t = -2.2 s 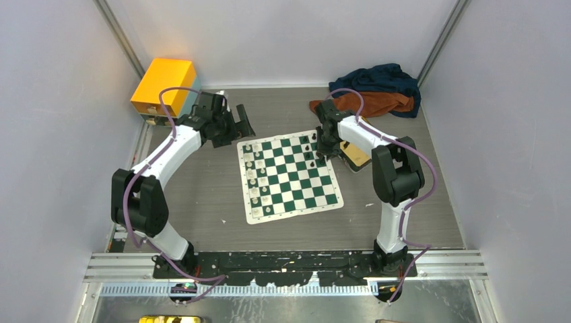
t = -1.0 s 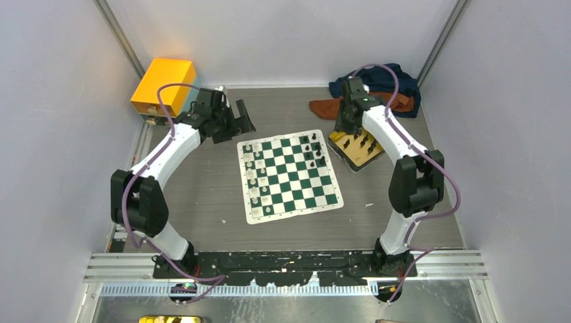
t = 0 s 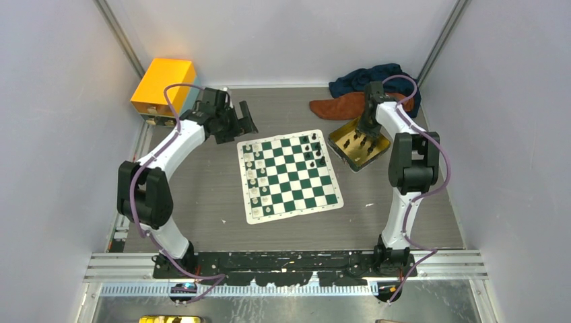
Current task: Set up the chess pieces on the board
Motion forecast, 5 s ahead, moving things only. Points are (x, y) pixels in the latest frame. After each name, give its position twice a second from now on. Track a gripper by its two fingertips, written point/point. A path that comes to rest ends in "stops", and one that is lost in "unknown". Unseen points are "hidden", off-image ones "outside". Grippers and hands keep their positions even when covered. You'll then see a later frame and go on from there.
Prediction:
black chess piece: (363, 142) (363, 142) (363, 141) (362, 139) (361, 136) (355, 143) (336, 175) hidden (331, 197) stops
right gripper: (360, 137)/(367, 140) (361, 139)/(367, 141) (361, 139)/(366, 141) (360, 137)/(365, 139) (359, 134)/(363, 136) (352, 141)/(357, 142) (334, 177)/(338, 178) (330, 193)/(334, 194) stops

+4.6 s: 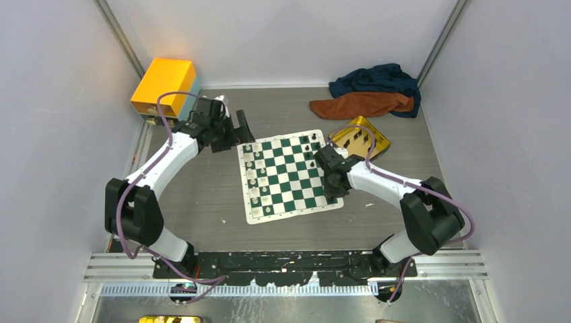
black chess pawn: (346, 145) (346, 145) (346, 145) hidden (346, 145) (346, 145) (346, 145) (346, 145) (346, 141) (343, 140) (331, 155)
right gripper: (328, 196)/(334, 196) (327, 194)/(334, 194) (327, 186)/(334, 186) (329, 155)/(335, 156) (342, 142)/(348, 144) (343, 141)/(349, 143) (344, 141)/(349, 143) (344, 141)/(349, 143) (345, 138)/(349, 139) (341, 137)/(346, 139) (330, 152)/(334, 153)

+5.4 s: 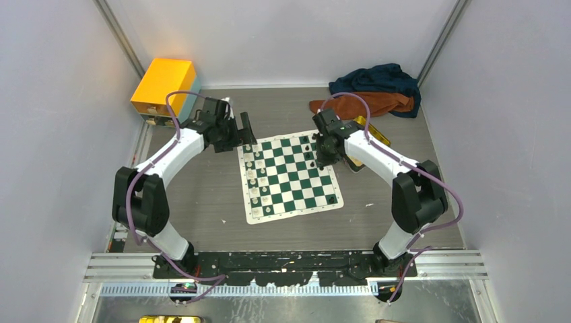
right gripper: (319, 165)/(324, 166) (312, 168)/(317, 169) (312, 169)/(316, 170) (311, 170)/(316, 171) (310, 165)/(316, 166) (311, 147)/(317, 148) (325, 143)/(331, 145) (339, 139)/(345, 141) (346, 138)/(351, 139) stops

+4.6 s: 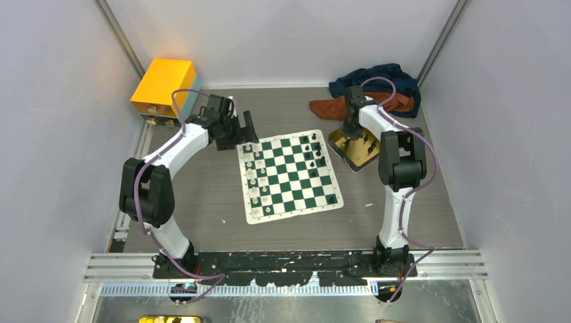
black chess pawn: (347, 142) (348, 140) (350, 134) (346, 140) (329, 170) (320, 181) (317, 180) stops
right gripper: (346, 138)/(351, 140) (346, 137)/(351, 139) (348, 131)/(352, 132) (344, 137)/(348, 139) (327, 167)/(331, 168) (318, 178)/(322, 179) (314, 178)/(319, 178) (312, 178)/(318, 179) (311, 169)/(317, 170) (310, 157)/(316, 158) (327, 142)/(333, 143)

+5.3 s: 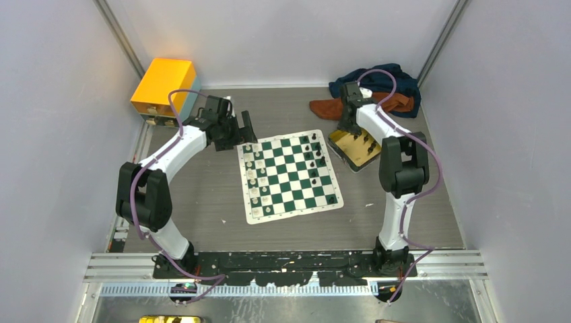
right gripper: (343, 131)/(349, 133) (351, 131)/(358, 132) (352, 133)/(359, 134) (353, 135)/(360, 136) (354, 135)/(359, 137) (354, 135)/(359, 137) (354, 130)/(359, 132) (347, 132)/(352, 134) (329, 165)/(333, 166) (320, 187)/(325, 188) (317, 189)/(322, 190)

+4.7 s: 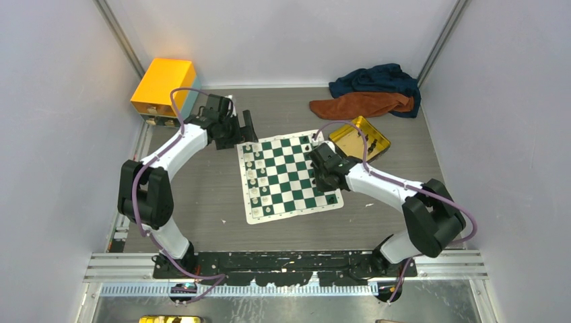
right gripper: (319, 189)/(323, 190) (316, 189)/(321, 190) (314, 187)/(321, 188) (313, 183)/(319, 184) (328, 148)/(334, 150) (346, 134)/(352, 136) (355, 131)/(361, 132) stops

